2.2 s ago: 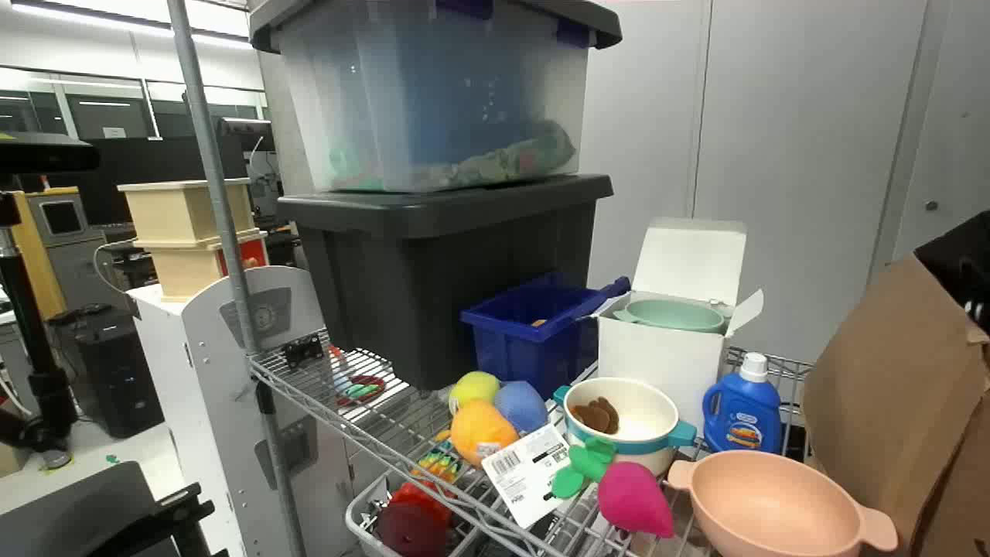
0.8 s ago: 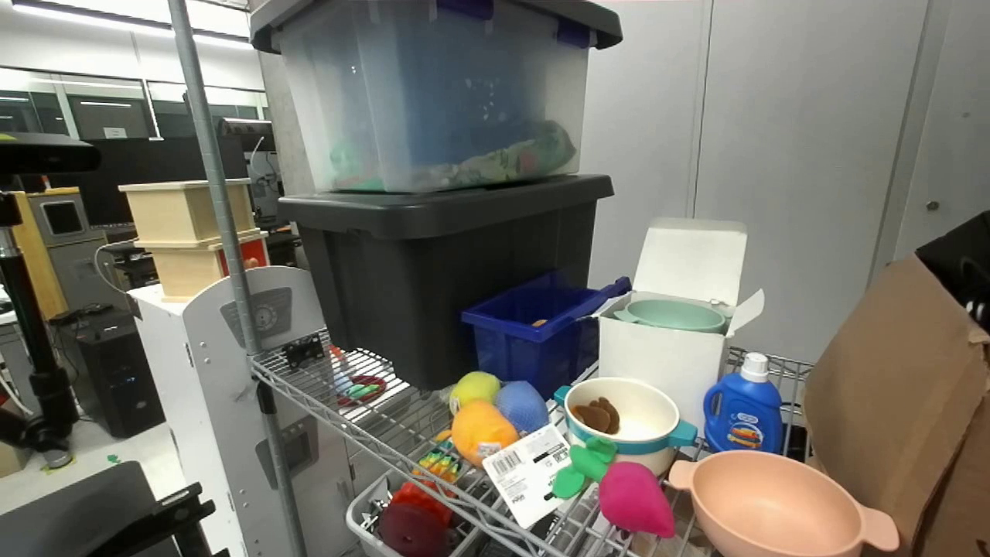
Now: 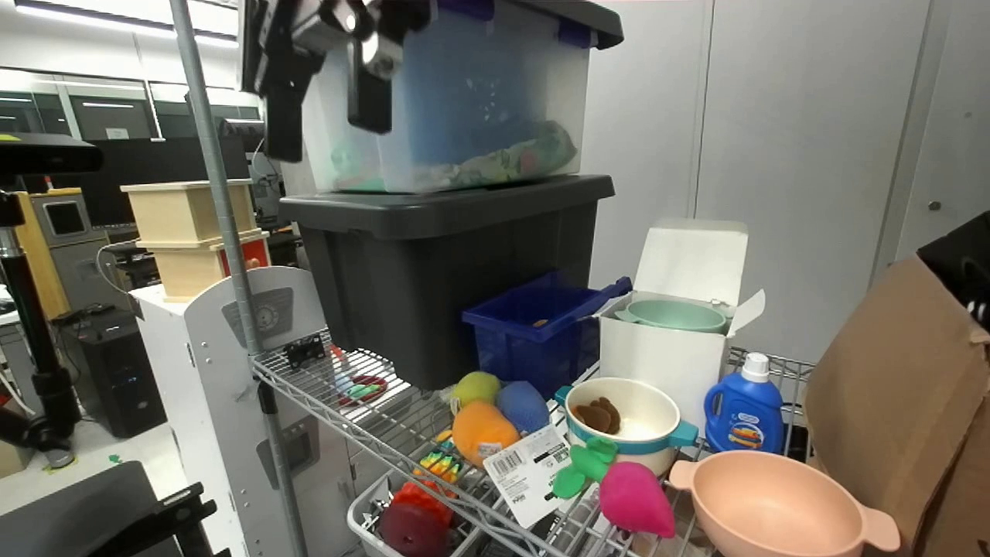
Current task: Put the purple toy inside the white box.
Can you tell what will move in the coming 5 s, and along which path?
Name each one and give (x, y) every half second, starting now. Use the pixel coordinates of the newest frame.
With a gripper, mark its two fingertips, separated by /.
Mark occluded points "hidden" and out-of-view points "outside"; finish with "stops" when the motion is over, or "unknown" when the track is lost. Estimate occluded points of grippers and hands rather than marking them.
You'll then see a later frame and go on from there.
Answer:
gripper: (372, 129)/(290, 159) (465, 292)/(377, 289) (547, 382)/(454, 356) (600, 361)/(496, 333) (652, 351)/(538, 340) (686, 369)/(560, 356) (672, 396)/(557, 382) (660, 450)/(554, 429) (654, 462)/(557, 442) (653, 463)/(562, 446) (678, 489)/(585, 470)

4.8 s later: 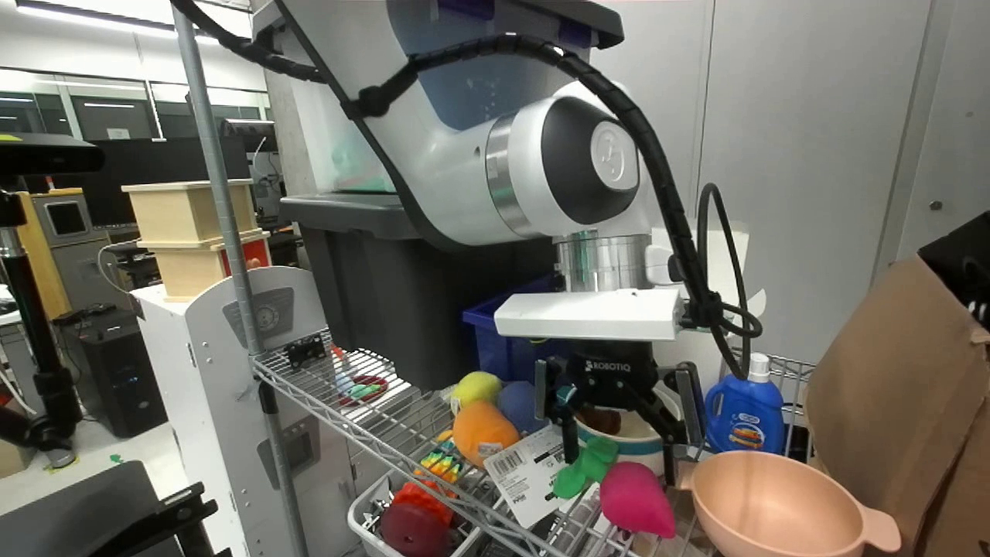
purple plush radish with green leaves: (617, 486) (616, 486) (614, 484) (614, 486) (617, 475) (589, 410) (561, 344) (537, 289) (530, 287) (540, 340) (549, 393)
gripper: (670, 479)/(578, 461) (679, 498)/(587, 478) (675, 496)/(587, 477) (647, 494)/(605, 485) (640, 478)/(628, 476) (642, 403)/(630, 402) (607, 330)/(596, 330) (545, 281)/(536, 282) (545, 276)/(538, 277) (570, 287)/(547, 291) (587, 271)/(534, 281)

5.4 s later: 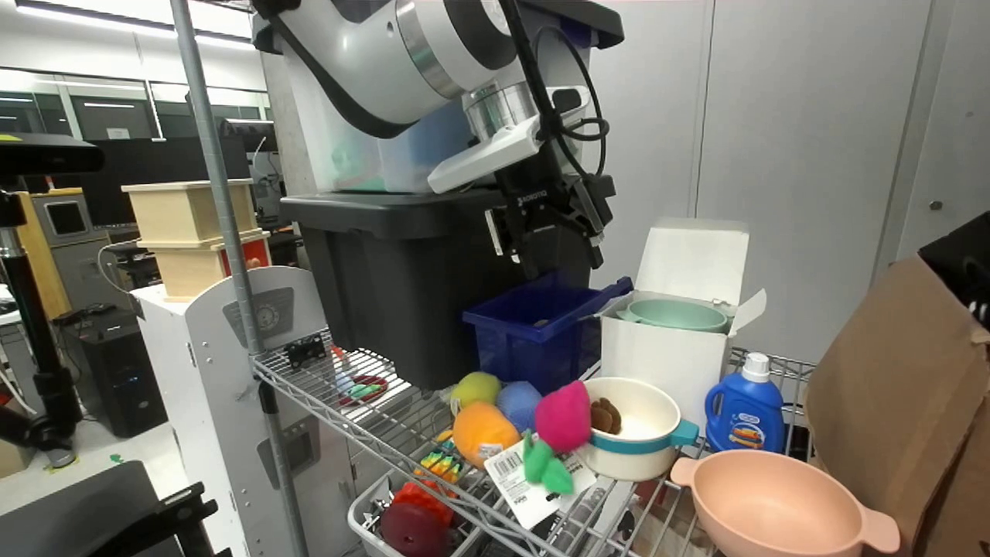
purple plush radish with green leaves: (557, 435) (585, 487) stops
gripper: (597, 264)/(537, 276) (615, 262)/(549, 274) (623, 299)/(544, 308) (638, 401)/(545, 394) (624, 435)/(533, 422) (614, 467)/(525, 449) (624, 460)/(539, 445) (629, 462)/(544, 448) (628, 475)/(542, 456) (626, 489)/(542, 468) (614, 503)/(560, 489)

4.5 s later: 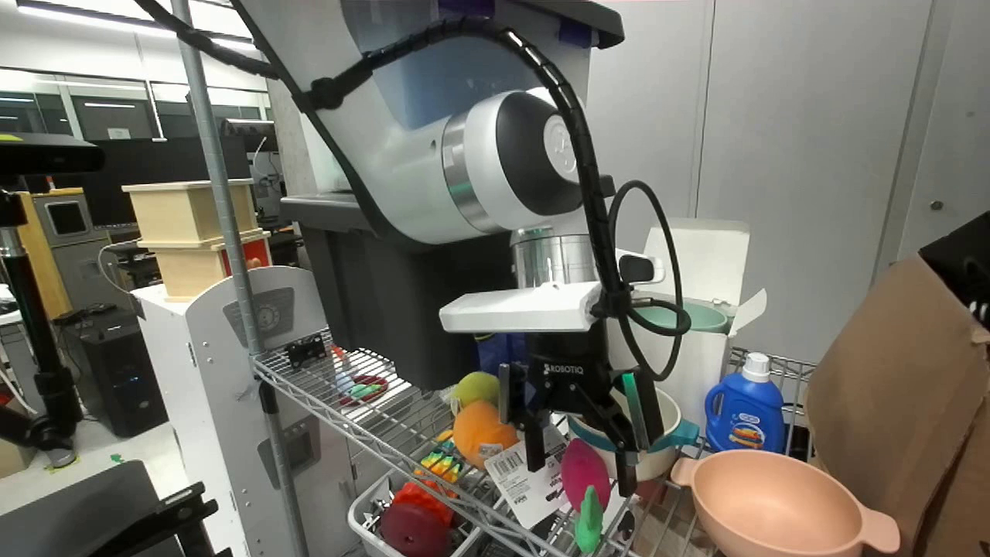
purple plush radish with green leaves: (586, 489) (585, 490) (610, 496) (623, 495) stops
gripper: (627, 490)/(542, 469) (612, 503)/(562, 490) (592, 481)/(590, 481) (590, 418)/(589, 418) (599, 398)/(567, 394) (622, 421)/(542, 413) (638, 436)/(547, 432) (665, 454)/(572, 451) (660, 481)/(568, 476) (652, 494)/(573, 488) (627, 501)/(600, 499)

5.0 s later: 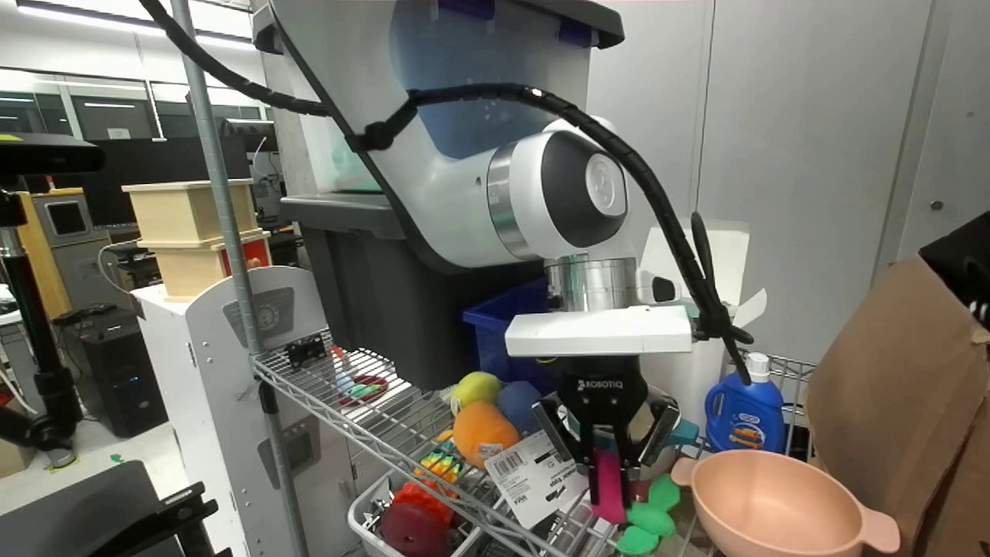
purple plush radish with green leaves: (630, 498) (631, 494) (640, 461) (650, 425) (650, 382) (641, 333) (644, 305) (657, 297) (667, 296) (670, 306) (674, 316)
gripper: (627, 501)/(600, 499) (620, 497)/(610, 496) (627, 481)/(617, 480) (646, 434)/(635, 434) (646, 400)/(635, 399) (639, 344)/(630, 344) (633, 294)/(624, 295) (662, 288)/(654, 288) (659, 292)/(651, 293) (682, 283)/(644, 285) (718, 261)/(640, 270)

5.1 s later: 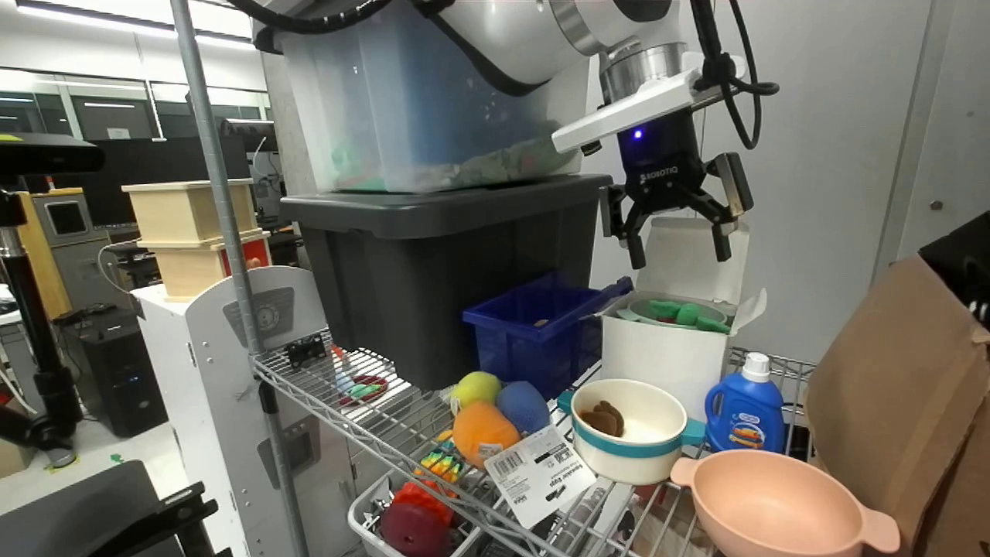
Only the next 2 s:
gripper: (723, 259)/(645, 268) (746, 269)/(658, 277) (729, 208)/(628, 225) (599, 195)/(503, 212) (449, 184)/(357, 204)

